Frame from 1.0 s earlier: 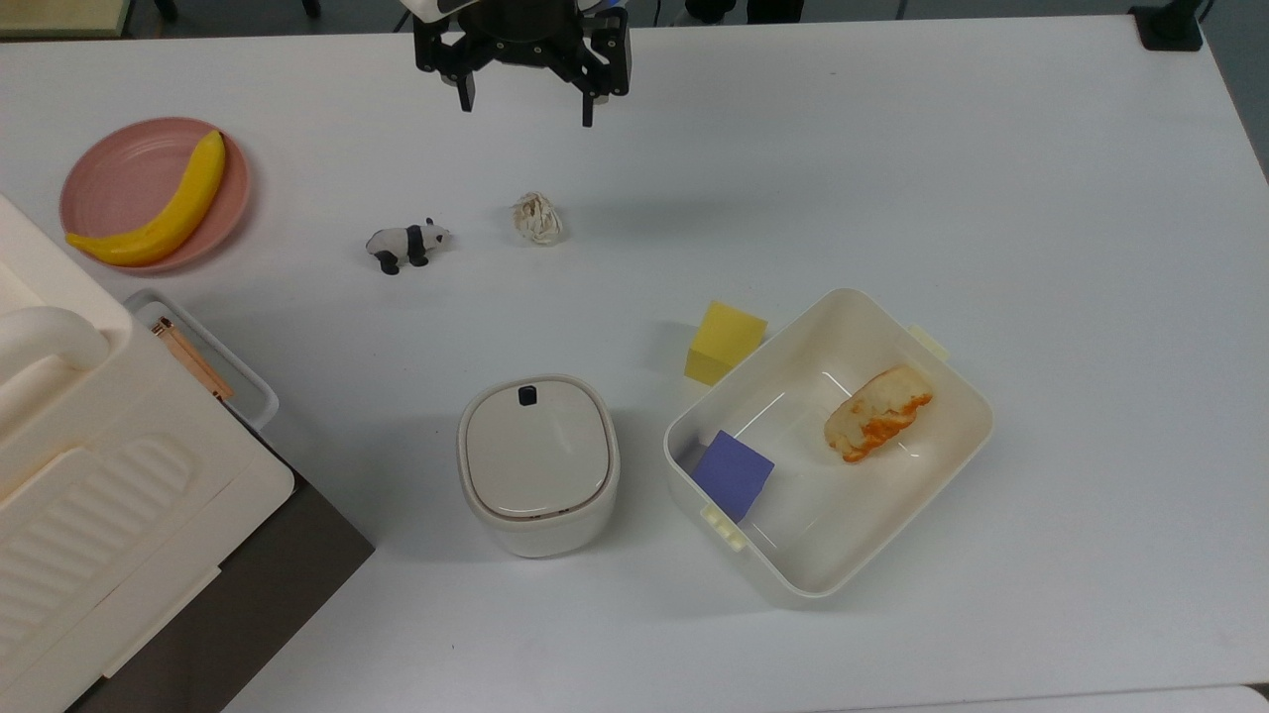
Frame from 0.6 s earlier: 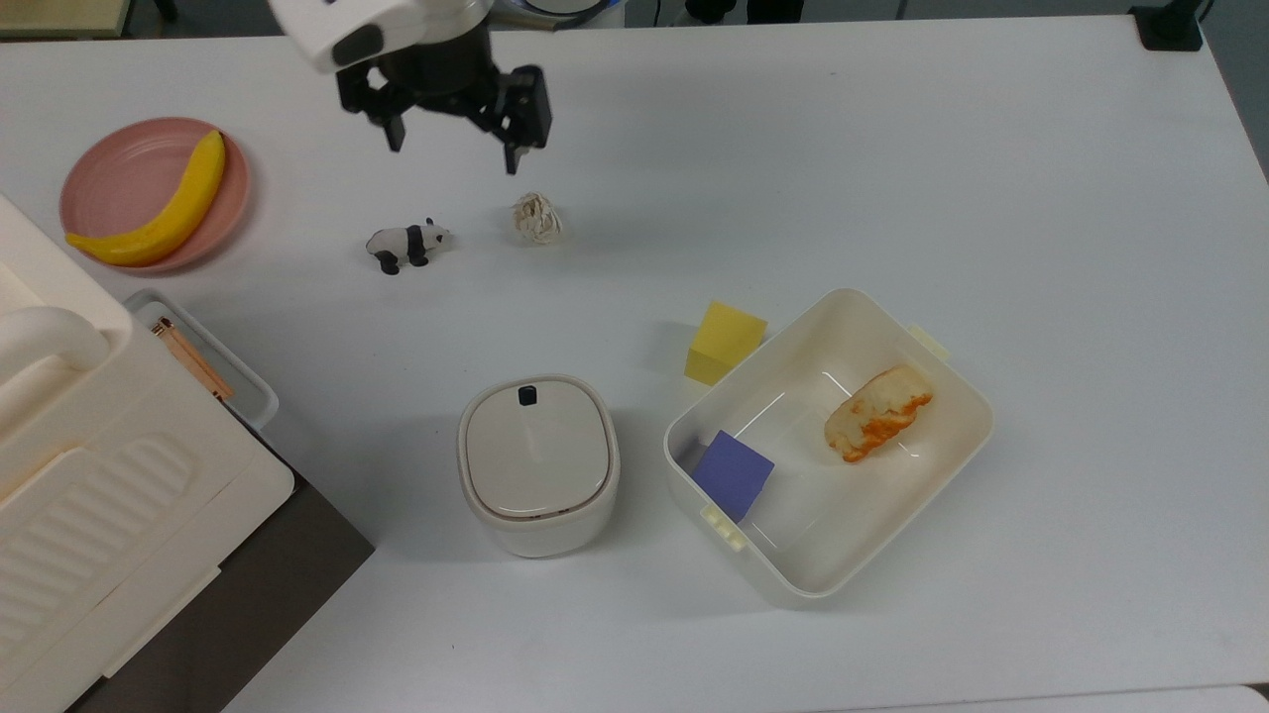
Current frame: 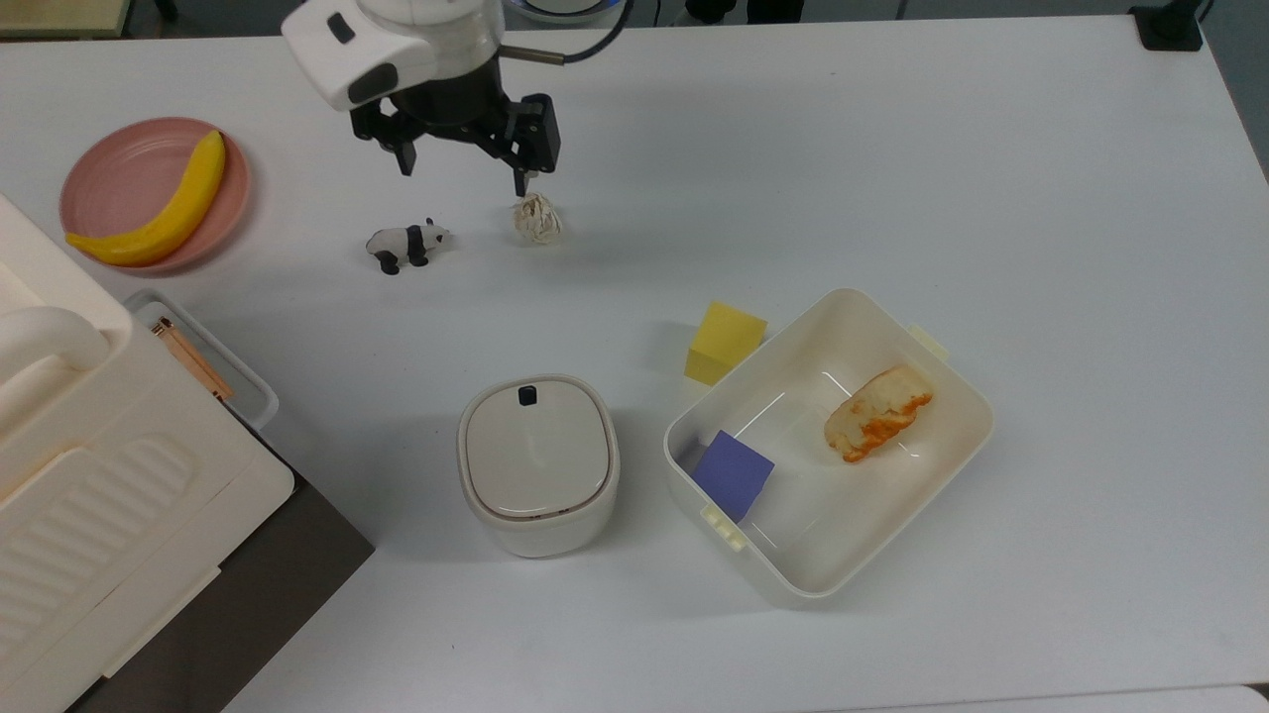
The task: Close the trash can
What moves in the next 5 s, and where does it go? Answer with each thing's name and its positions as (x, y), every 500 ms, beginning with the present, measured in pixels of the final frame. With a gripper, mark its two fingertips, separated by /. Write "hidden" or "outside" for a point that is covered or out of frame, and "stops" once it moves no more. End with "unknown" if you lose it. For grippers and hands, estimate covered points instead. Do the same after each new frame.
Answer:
gripper: (417, 169)/(519, 188) (474, 219)/(572, 231) (542, 245)/(609, 249) (589, 245)/(654, 246) (582, 291)/(651, 294) (536, 325)/(607, 330) (526, 348)/(597, 354) (502, 370)/(571, 377) (494, 372)/(564, 380) (502, 338)/(573, 346) (503, 336)/(575, 344)

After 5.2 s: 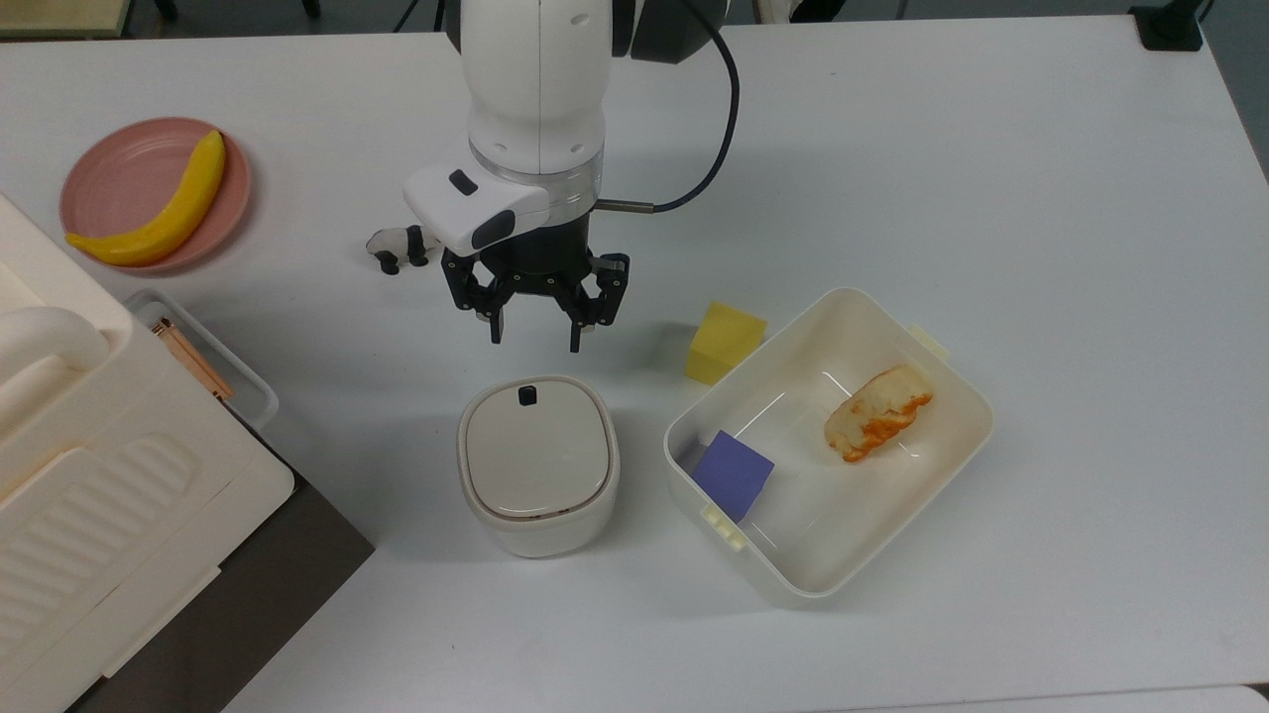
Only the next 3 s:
gripper: (503, 336)/(575, 344) (502, 336)/(574, 344) (502, 336)/(574, 344) (511, 339)/(565, 346) (519, 338)/(560, 343) (482, 203)/(584, 218) (506, 164)/(609, 176)

